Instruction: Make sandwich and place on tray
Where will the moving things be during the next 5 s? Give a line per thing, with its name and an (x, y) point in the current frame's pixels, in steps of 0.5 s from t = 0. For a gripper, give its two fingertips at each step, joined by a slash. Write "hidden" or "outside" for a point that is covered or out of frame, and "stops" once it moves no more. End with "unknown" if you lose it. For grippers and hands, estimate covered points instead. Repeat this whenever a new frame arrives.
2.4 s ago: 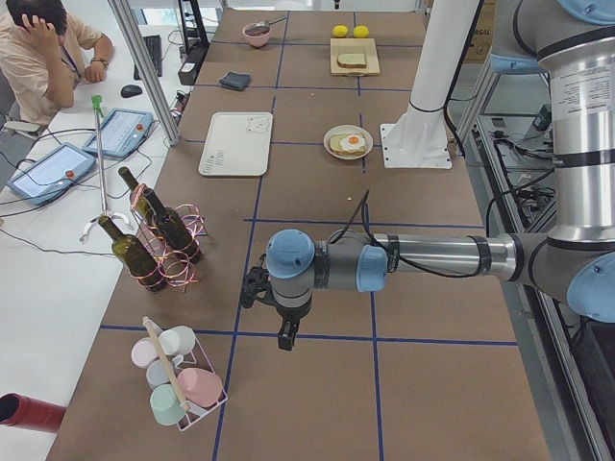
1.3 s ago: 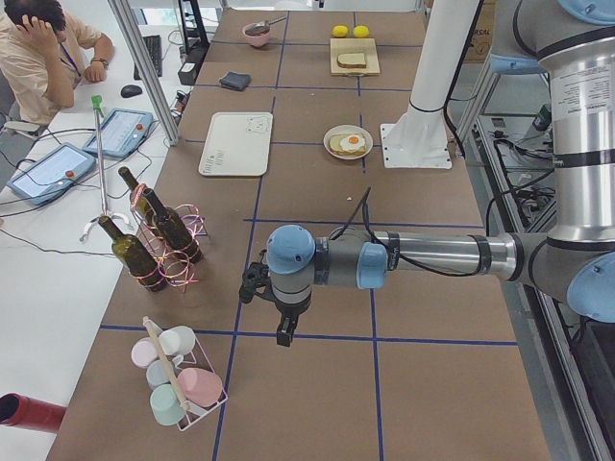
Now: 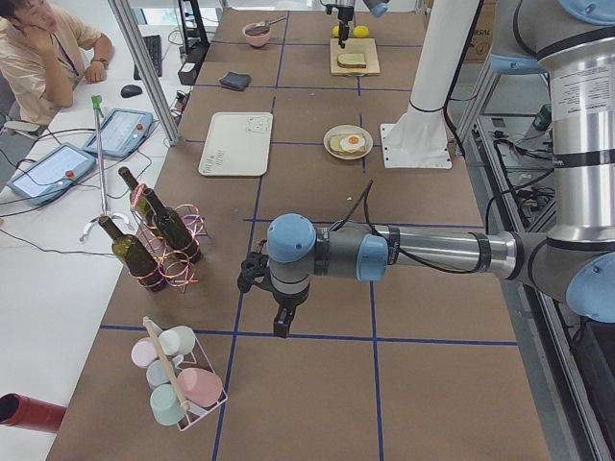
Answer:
top bread slice: (352, 61) (352, 61) (352, 61) (352, 61) (352, 61) (352, 61) (351, 89) (349, 120) (348, 133) stops
robot's right gripper: (345, 49)/(342, 45) (350, 53)/(348, 50) (352, 56)/(350, 53) (351, 57)/(350, 55) (351, 56)/(351, 56) (351, 56)/(350, 56) (339, 74)/(339, 74) (344, 114)/(344, 114) (350, 132)/(350, 132) (346, 131)/(345, 130) (332, 101)/(333, 96)

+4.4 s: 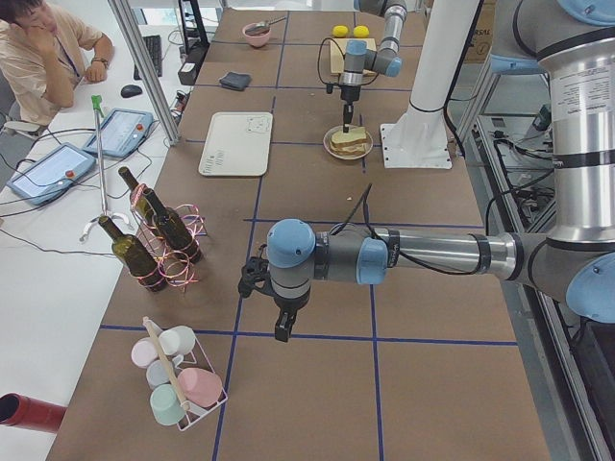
robot's left gripper: (286, 334)/(298, 301) (287, 335)/(298, 301) (287, 335)/(298, 301) (283, 325)/(296, 293) (233, 257)/(258, 234) (257, 194)/(277, 172) (303, 164)/(310, 141) (330, 158)/(329, 143) (341, 162)/(340, 150) (345, 165)/(344, 155) (349, 161)/(348, 159)
robot's right gripper: (347, 133)/(347, 132) (337, 108)/(337, 104) (318, 85)/(318, 76) (309, 52)/(305, 42) (322, 16)/(316, 7) (336, 4)/outside stops

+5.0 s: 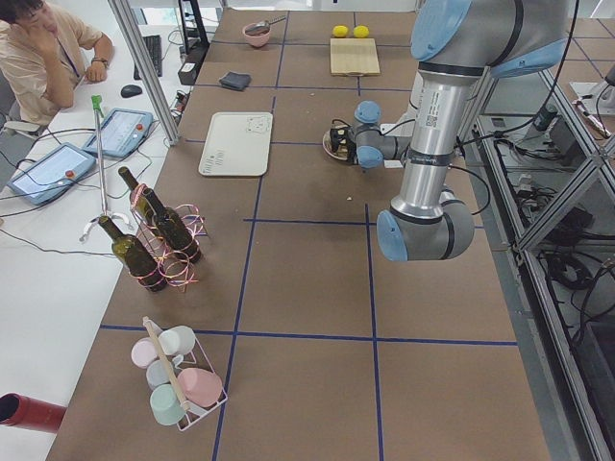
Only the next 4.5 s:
top bread slice: (348, 136) (324, 129) (289, 123) (240, 120) (237, 123) (234, 127) stops
round white plate: (348, 142) (324, 135) (289, 128) (242, 126) (239, 130) (236, 134) stops
bread slice with fried egg: (348, 144) (324, 137) (289, 130) (242, 127) (239, 132) (236, 136) stops
robot's left gripper: (349, 162)/(348, 159) (341, 152)/(341, 151) (292, 145)/(292, 144) (241, 144)/(241, 143) (233, 149)/(232, 147) (235, 153)/(237, 138) (247, 167)/(256, 147) (243, 218)/(258, 196) (256, 296)/(270, 267) (301, 345)/(306, 308)

